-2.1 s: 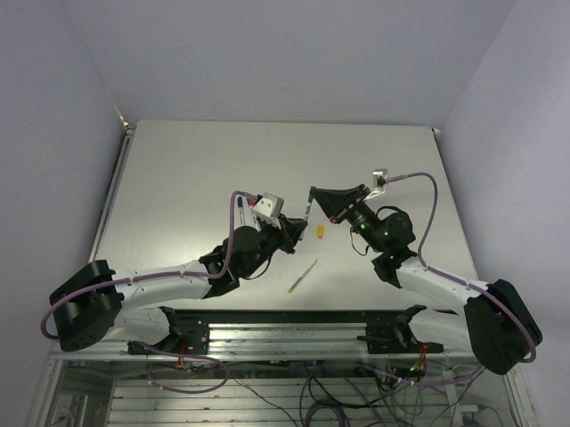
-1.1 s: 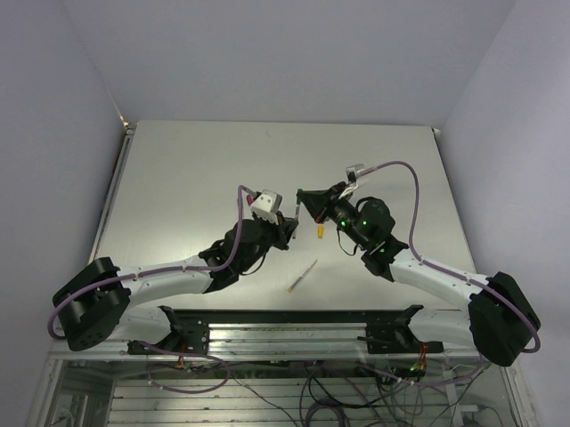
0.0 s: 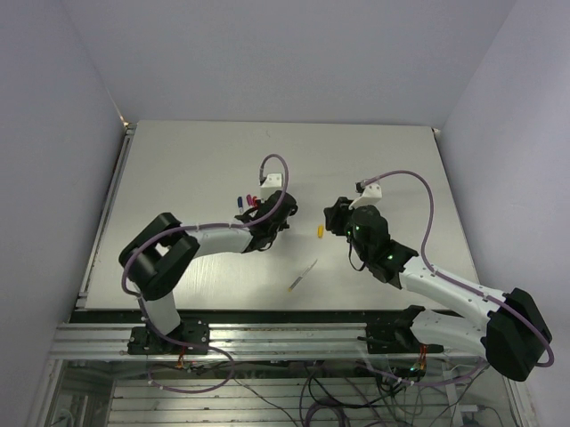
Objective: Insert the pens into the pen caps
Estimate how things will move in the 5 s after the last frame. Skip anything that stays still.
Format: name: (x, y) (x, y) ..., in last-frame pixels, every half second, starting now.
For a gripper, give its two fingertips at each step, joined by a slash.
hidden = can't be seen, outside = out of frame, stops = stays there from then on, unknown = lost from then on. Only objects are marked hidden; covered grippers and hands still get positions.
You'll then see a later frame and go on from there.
white pen with yellow end: (303, 276) (303, 276) (303, 276) (303, 276) (303, 276) (303, 276) (303, 276) (303, 276) (302, 275) (298, 268) (284, 255)
robot's left gripper: (278, 214)/(278, 214) (268, 212)/(268, 212) (262, 214)/(270, 214) (264, 202)/(274, 201) (282, 241)/(293, 246) (292, 251)/(309, 268) (297, 262)/(310, 279) (293, 266)/(305, 280) (300, 272)/(304, 276) (301, 272)/(301, 272) (286, 250)/(286, 250)
robot's right gripper: (326, 209)/(337, 209) (326, 210)/(337, 210) (325, 210)/(336, 210) (326, 210)/(336, 210) (333, 216)/(342, 218) (339, 215)/(348, 218) (340, 215)/(348, 218) (340, 216)/(349, 219) (342, 216)/(350, 218) (342, 216)/(349, 218) (331, 224)/(339, 226)

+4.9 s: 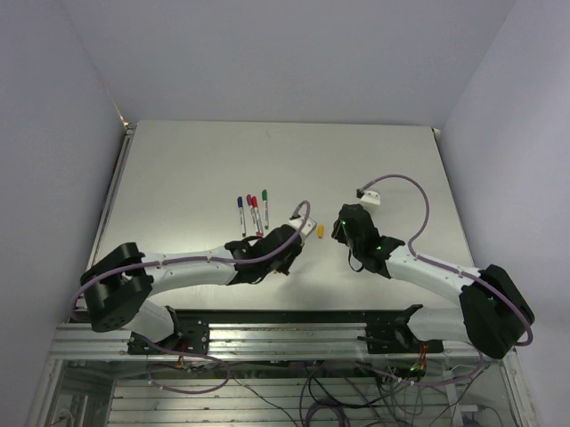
white pen with yellow end: (288, 257) (276, 249) (274, 246) (275, 246) (275, 245) (297, 227) (307, 217) (313, 213) stops
yellow pen cap: (321, 231) (321, 231) hidden hidden hidden (332, 195) (331, 186) (327, 180) (325, 178) (322, 181) (316, 183)
robot's left gripper: (290, 255)/(290, 255) (274, 247)/(274, 247) (275, 246)/(275, 246) (276, 245)/(276, 245) (278, 242)/(278, 242) (298, 226)/(298, 226) (309, 215)/(309, 215) (314, 213)/(314, 213) stops
robot's right gripper: (335, 223)/(343, 225) (320, 226)/(328, 227) (317, 229)/(324, 229) (318, 227)/(320, 227) (323, 225)/(326, 225) (332, 192)/(335, 193) (332, 178)/(334, 178) (327, 174)/(329, 174) (326, 174)/(328, 174) (324, 177)/(326, 177) (314, 185)/(316, 184)

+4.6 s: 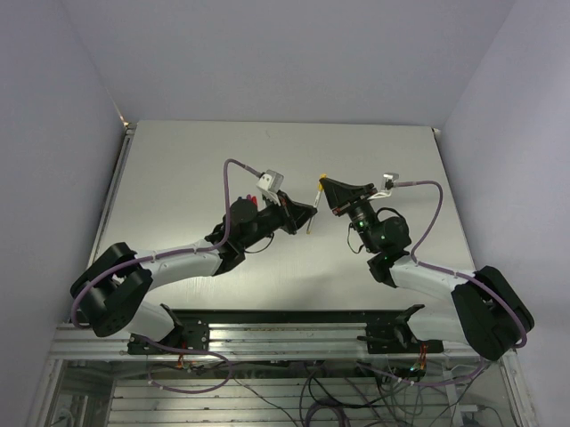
white pen with yellow end: (314, 208) (309, 209) (305, 210) (297, 208) (285, 206) (280, 204) (276, 206) (272, 208) stops
yellow pen cap: (322, 181) (313, 184) (305, 187) (297, 187) (283, 186) (281, 184) hidden hidden hidden (272, 191) (272, 191)
robot's left gripper: (315, 209)/(315, 209) (310, 209)/(310, 209) (303, 206)/(303, 206) (298, 203)/(298, 203) (284, 204)/(284, 204) (279, 201)/(279, 201) (276, 204)/(276, 204) (272, 205)/(278, 205) (274, 189)/(279, 189) (237, 186)/(243, 185) (224, 195)/(231, 193)
robot's right gripper: (322, 178)/(324, 178) (313, 185)/(315, 184) (302, 185)/(304, 185) (297, 185)/(305, 184) (329, 168)/(345, 169) (342, 199)/(358, 202) (344, 203)/(360, 207) (344, 204)/(360, 207) (353, 201)/(369, 205) (406, 196)/(424, 211) (409, 200)/(430, 224)

